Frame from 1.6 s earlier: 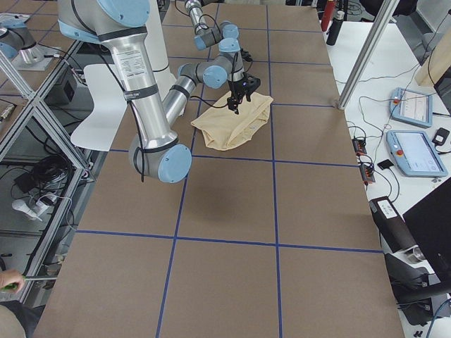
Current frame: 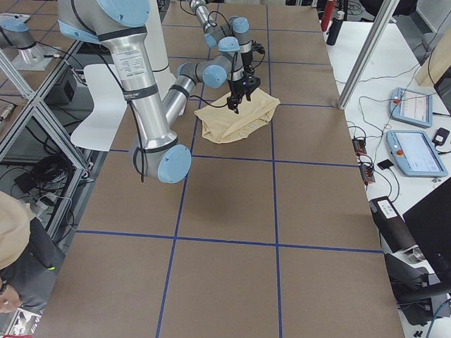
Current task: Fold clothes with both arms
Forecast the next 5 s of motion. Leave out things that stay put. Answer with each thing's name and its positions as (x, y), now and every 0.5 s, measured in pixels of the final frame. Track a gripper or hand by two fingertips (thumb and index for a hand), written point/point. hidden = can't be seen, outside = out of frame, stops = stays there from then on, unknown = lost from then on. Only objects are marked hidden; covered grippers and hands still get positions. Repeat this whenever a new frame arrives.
pale yellow shirt: (237, 115) (252, 106) (257, 105) (259, 105) (259, 105) (259, 105) (259, 105) (258, 105) stops
hand on the left: outside outside outside outside outside (25, 183)/(16, 187) (36, 174)/(28, 178) (45, 170)/(37, 173) (53, 169)/(47, 170) (62, 167)/(56, 167) (71, 160)/(65, 160)
hand on the right: (20, 303)/(12, 312) (29, 288)/(23, 297) (37, 260)/(31, 268) (49, 230)/(43, 237) (63, 199)/(57, 207) (76, 168)/(71, 176) (89, 155)/(84, 163) (92, 157)/(89, 164) (93, 163)/(92, 170) (94, 169)/(94, 176) (93, 161)/(94, 168)
robot's left gripper: (249, 82)/(249, 82) (278, 82)/(278, 82) (290, 81)/(291, 82) (286, 69)/(289, 71) (285, 62)/(288, 64) (285, 62)/(288, 64) (285, 63)/(288, 64) (285, 63)/(288, 64) (281, 61)/(284, 62) (249, 70)/(252, 71) (224, 78)/(230, 80)
robot's right gripper: (249, 102)/(238, 113) (246, 100)/(235, 112) (246, 93)/(235, 105) (240, 98)/(229, 108) (234, 105)/(223, 115) (232, 109)/(221, 118) (230, 112)/(222, 119) (226, 114)/(226, 114) (223, 112)/(223, 113) (218, 112)/(217, 113) (217, 113)/(217, 113)

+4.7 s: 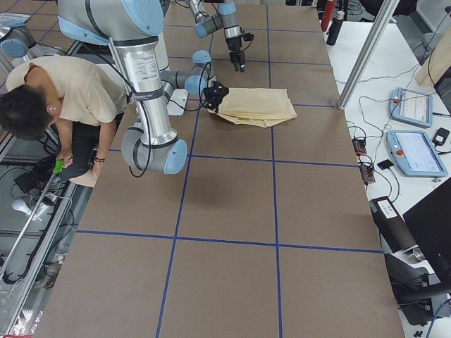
pale yellow shirt: (255, 106) (255, 106) (255, 106) (255, 106) (255, 106) (254, 106) (245, 105) (238, 105) (243, 106) (247, 107) (252, 108)
hand on the left: (65, 166)/(58, 165) (74, 157)/(68, 157) (84, 147)/(77, 149) (84, 145)/(77, 147) (80, 146)/(73, 147) (76, 146)/(69, 146) (76, 145)/(69, 146) (76, 145)/(69, 146) (78, 145)/(70, 146) stops
hand on the right: (94, 171)/(95, 178) (92, 156)/(93, 163) (91, 141)/(91, 148) (91, 137)/(90, 144) (91, 137)/(90, 144) (91, 137)/(89, 144) (91, 136)/(89, 143) (91, 136)/(88, 143) (90, 136)/(87, 143) stops
robot's left gripper: (239, 72)/(243, 73) (221, 80)/(227, 82) (217, 86)/(222, 89) (217, 87)/(221, 90) (218, 88)/(221, 90) (220, 88)/(220, 88) (209, 81)/(209, 81) (209, 73)/(209, 73) (236, 71)/(236, 71) (252, 78)/(253, 78) (265, 82)/(266, 82)
robot's right gripper: (217, 112)/(217, 113) (217, 113)/(217, 113) (217, 112)/(217, 113) (217, 113)/(217, 113) (217, 113)/(217, 113) (217, 113)/(216, 113) (204, 110)/(203, 110) (206, 100)/(206, 100) (236, 102)/(236, 103) (251, 106)/(251, 106) (268, 112)/(267, 112)

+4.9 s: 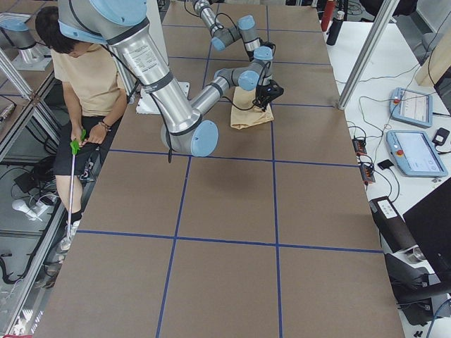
pale yellow shirt: (252, 108) (256, 108) (261, 108) stops
robot's left gripper: (263, 82)/(264, 82) (274, 77)/(278, 79) (275, 69)/(282, 72) (274, 48)/(275, 52) (277, 20)/(275, 26) outside outside outside outside outside outside
robot's right gripper: (265, 111)/(264, 111) (288, 114)/(284, 118) (299, 119)/(289, 129) (304, 134)/(297, 148) (299, 166)/(296, 185) (293, 196)/(295, 219) (291, 208)/(295, 233) (279, 199)/(280, 224) (264, 202)/(263, 226) (261, 199)/(260, 223) (258, 180)/(259, 203)

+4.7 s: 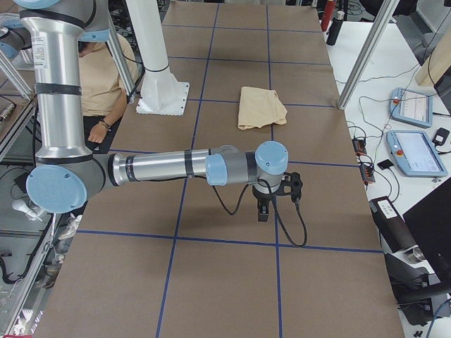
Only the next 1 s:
robot's right gripper: (261, 194)/(261, 217) (255, 176)/(257, 199) (252, 170)/(256, 192)

